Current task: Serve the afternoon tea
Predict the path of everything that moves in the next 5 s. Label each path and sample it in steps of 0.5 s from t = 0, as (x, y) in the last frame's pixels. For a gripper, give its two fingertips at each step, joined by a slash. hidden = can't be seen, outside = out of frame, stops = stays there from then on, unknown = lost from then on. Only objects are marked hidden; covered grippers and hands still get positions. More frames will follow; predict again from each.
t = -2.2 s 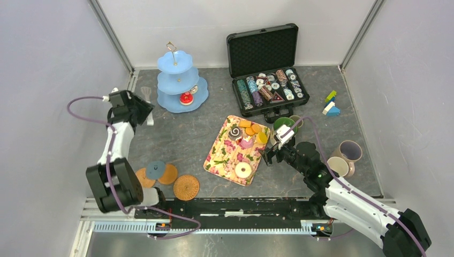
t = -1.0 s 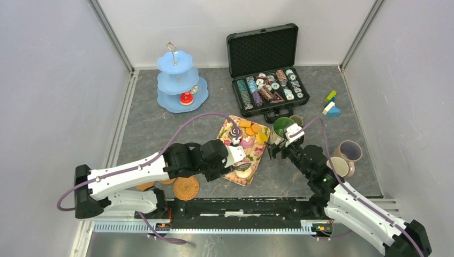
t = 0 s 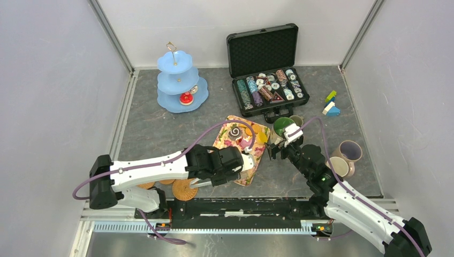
metal serving tongs: (219, 176) (221, 175) (220, 173) (220, 173) (220, 172) (223, 170) (227, 166) (228, 163) (222, 156) (208, 141) (189, 127)
robot's left gripper: (216, 160)/(221, 177) (212, 160)/(218, 181) (210, 162)/(216, 182) (208, 167)/(214, 185) (209, 169)/(213, 182) (215, 166)/(219, 179) (220, 162)/(224, 175) (221, 161)/(225, 173) (216, 153)/(221, 164) (203, 142)/(211, 151) (177, 132)/(188, 136)

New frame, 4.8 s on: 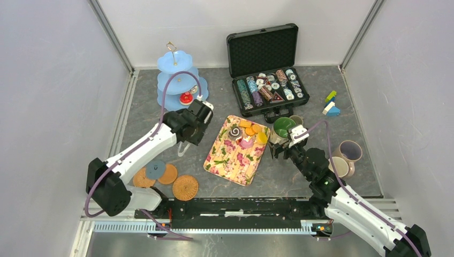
metal serving tongs: (193, 131) (182, 121) (172, 111) (167, 105) (166, 102) (167, 102) (167, 102) (168, 103) (169, 111) (197, 131) (216, 135)
robot's left gripper: (185, 134)/(195, 139) (165, 131)/(177, 133) (160, 122)/(171, 123) (163, 117)/(174, 117) (162, 113)/(173, 112) (164, 113)/(174, 112) (163, 114)/(175, 113) (163, 114)/(175, 113) (164, 122)/(176, 121) (195, 134)/(207, 139) (216, 134)/(227, 142)

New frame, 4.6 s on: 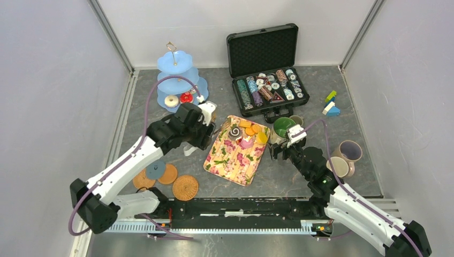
metal serving tongs: (206, 137) (220, 135) (229, 134) (230, 135) (231, 135) (230, 134) (229, 133) (228, 134) (229, 135) (230, 136) (232, 138)
robot's left gripper: (199, 135)/(211, 142) (218, 136)/(229, 144) (218, 139)/(228, 147) (219, 141)/(229, 148) (220, 142)/(229, 148) (220, 141)/(228, 146) (220, 140)/(228, 146) (218, 140)/(228, 146) (216, 140)/(228, 148) (217, 142)/(228, 150) (217, 143)/(229, 152)

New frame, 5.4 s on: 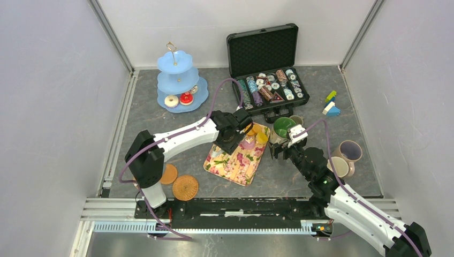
metal serving tongs: (232, 137) (230, 135) (228, 133) (226, 131) (226, 131) (212, 107) (202, 86) (199, 82) (197, 84) (195, 87) (192, 90)
robot's left gripper: (217, 143)/(227, 151) (217, 143)/(226, 150) (215, 140)/(224, 146) (213, 138)/(223, 145) (213, 138)/(222, 144) (202, 115)/(213, 119) (191, 94)/(202, 97) (189, 90)/(200, 93) (184, 89)/(194, 91) stops

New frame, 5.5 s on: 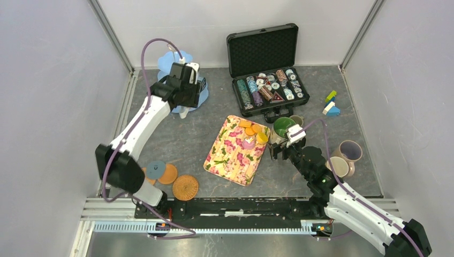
pink cake: (248, 143) (248, 143) (248, 143) (248, 143) hidden hidden hidden hidden (236, 146) (236, 146) hidden
metal serving tongs: (190, 93) (211, 124) (231, 152) (234, 153) (237, 154) (240, 151) (238, 150) (231, 145) (219, 137) (220, 149) (223, 154)
robot's left gripper: (186, 101)/(197, 103) (217, 138)/(226, 146) (225, 151)/(234, 161) (227, 153)/(235, 163) (227, 154)/(234, 163) (229, 152)/(237, 160) (230, 151)/(237, 158) (221, 140)/(229, 146) (212, 135)/(221, 140) (212, 157)/(219, 163) (212, 159)/(220, 167)

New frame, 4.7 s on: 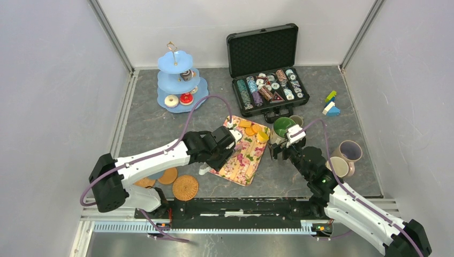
metal serving tongs: (221, 155) (224, 154) (227, 152) (228, 150) (228, 145) (227, 141) (229, 138) (230, 138) (230, 138) (230, 135) (229, 132)
robot's left gripper: (214, 159)/(221, 166) (211, 159)/(220, 167) (216, 155)/(225, 163) (216, 154)/(224, 162) (217, 147)/(225, 154) (215, 147)/(224, 154) (216, 147)/(226, 154) (216, 148)/(226, 156) (217, 147)/(226, 155) (217, 146)/(225, 153) (217, 143)/(225, 150)

